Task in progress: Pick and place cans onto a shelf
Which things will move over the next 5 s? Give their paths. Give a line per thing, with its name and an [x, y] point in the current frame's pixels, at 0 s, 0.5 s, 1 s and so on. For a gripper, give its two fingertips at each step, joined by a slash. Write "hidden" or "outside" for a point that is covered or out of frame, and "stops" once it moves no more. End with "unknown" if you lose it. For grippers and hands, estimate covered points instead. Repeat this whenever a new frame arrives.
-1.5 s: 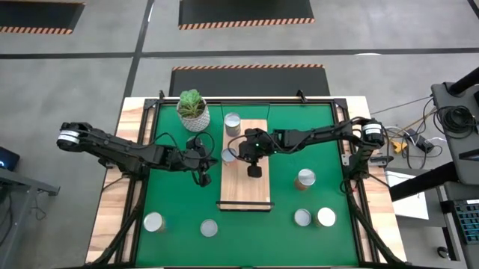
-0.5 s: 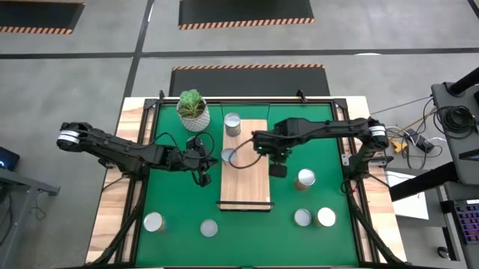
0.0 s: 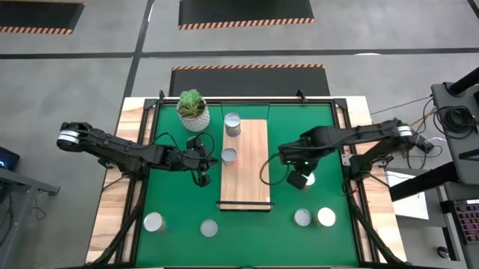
orange can: [305, 179] hidden hidden hidden hidden [273, 144] [259, 129] stops
robot's left gripper: [218, 161]/[218, 161] [218, 161]/[218, 161] [218, 161]/[218, 161] [219, 160]/[219, 160] [209, 150]/[209, 150] [198, 131]/[198, 131] [197, 131]/[197, 131] [197, 131]/[197, 131] [199, 132]/[199, 132] [201, 134]/[201, 134] [203, 135]/[203, 135]
robot's right gripper: [302, 171]/[302, 171] [310, 181]/[319, 173] [304, 189]/[315, 174] [302, 185]/[309, 173] [299, 172]/[307, 159] [277, 144]/[283, 130] [261, 131]/[265, 117] [258, 131]/[262, 116] [264, 126]/[268, 112] [271, 130]/[274, 122] [266, 114]/[267, 112]

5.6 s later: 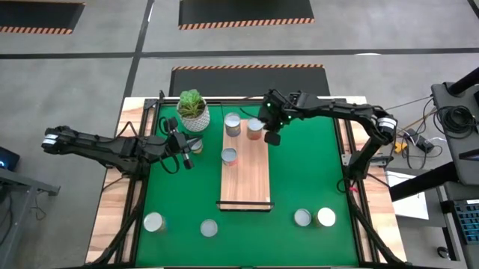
robot's left gripper: [203, 135]/[203, 135] [203, 135]/[203, 135] [203, 135]/[203, 135] [203, 135]/[203, 135] [203, 135]/[203, 135] [203, 135]/[203, 135] [203, 135]/[203, 135] [204, 136]/[204, 136] [206, 139]/[206, 139] [192, 152]/[192, 152] [191, 148]/[191, 148]
robot's right gripper: [264, 128]/[264, 128] [263, 124]/[263, 124] [259, 127]/[259, 127] [247, 120]/[247, 120] [248, 123]/[248, 123] [250, 119]/[250, 119] [258, 119]/[258, 119] [258, 133]/[258, 133] [261, 127]/[261, 127] stops

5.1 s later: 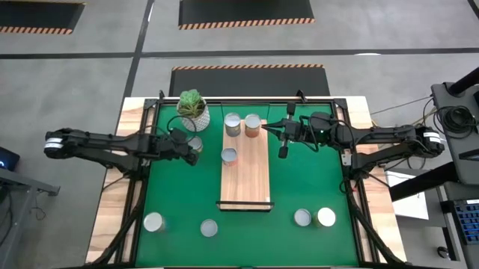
yellow can: [195, 145] [195, 145] [195, 145] [195, 145] [195, 145] [194, 145] [197, 146] [212, 163] [218, 172] [231, 166] [232, 170]
robot's left gripper: [192, 147]/[193, 147] [190, 140]/[201, 144] [188, 140]/[202, 146] [189, 142]/[202, 147] [189, 142]/[202, 147] [190, 143]/[200, 147] [189, 141]/[199, 148] [207, 158]/[212, 171] [216, 163]/[218, 178] [229, 160]/[232, 173] [228, 164]/[231, 177]
robot's right gripper: [261, 126]/[261, 126] [261, 125]/[261, 125] [261, 124]/[261, 124] [261, 125]/[261, 125] [261, 126]/[261, 126] [263, 122]/[263, 122] [263, 120]/[263, 120] [271, 126]/[271, 126] [281, 134]/[281, 134] [277, 133]/[277, 133] [277, 133]/[277, 133]

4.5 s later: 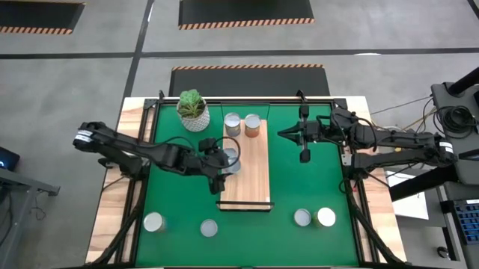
yellow can: [231, 166] [232, 170] [232, 173] [234, 174] [238, 174] [240, 174] [239, 174] [239, 174] [239, 174] [239, 174] [242, 169]
robot's left gripper: [229, 160]/[232, 173] [228, 164]/[231, 177] [227, 167]/[230, 180] [230, 168]/[234, 181] [236, 168]/[240, 181] [237, 165]/[241, 181] [229, 157]/[230, 173] [214, 146]/[215, 151] [209, 145]/[209, 146] stops
robot's right gripper: [277, 133]/[277, 133] [277, 133]/[277, 133] [277, 133]/[277, 133] [277, 133]/[277, 133] [277, 133]/[277, 133] [277, 133]/[277, 133] [266, 135]/[266, 135] [246, 149]/[246, 149] [242, 169]/[242, 169] [236, 171]/[236, 171] [244, 164]/[244, 164]

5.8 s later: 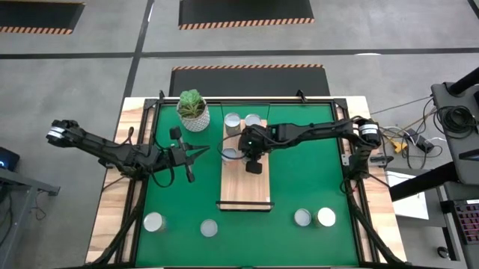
tall green can: [324, 217] [324, 217] [324, 217] [324, 217] [324, 217] [324, 217] [324, 217] hidden hidden [326, 208] [326, 208]
robot's left gripper: [209, 146]/[209, 146] [210, 146]/[210, 146] [209, 147]/[209, 147] [210, 156]/[210, 156] [211, 156]/[211, 156] [209, 152]/[209, 152] [209, 149]/[209, 149] [209, 150]/[209, 150] [214, 151]/[214, 151] [217, 154]/[217, 154] [217, 154]/[217, 154]
robot's right gripper: [245, 153]/[245, 153] [242, 154]/[242, 154] [247, 168]/[247, 168] [285, 211]/[285, 211] [316, 203]/[316, 203] [323, 213]/[330, 207] [330, 227]/[335, 211] [317, 213]/[322, 198] [294, 193]/[297, 180] [312, 190]/[313, 186] [336, 193]/[336, 193]

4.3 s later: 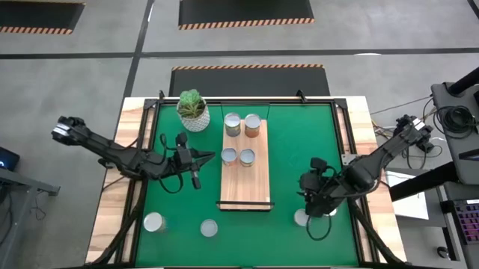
tall green can: [326, 208] [326, 208] [326, 208] [326, 208] hidden [306, 193] [304, 194] [296, 201] [292, 204] [288, 202] [288, 202]
robot's right gripper: [298, 193]/[299, 184] [331, 192]/[331, 192] [336, 193]/[336, 193] [326, 211]/[326, 211] [304, 197]/[304, 197] [309, 180]/[309, 180] [316, 184]/[316, 184] [309, 198]/[309, 198] [304, 207]/[304, 207] [298, 200]/[298, 200] [296, 202]/[295, 192]

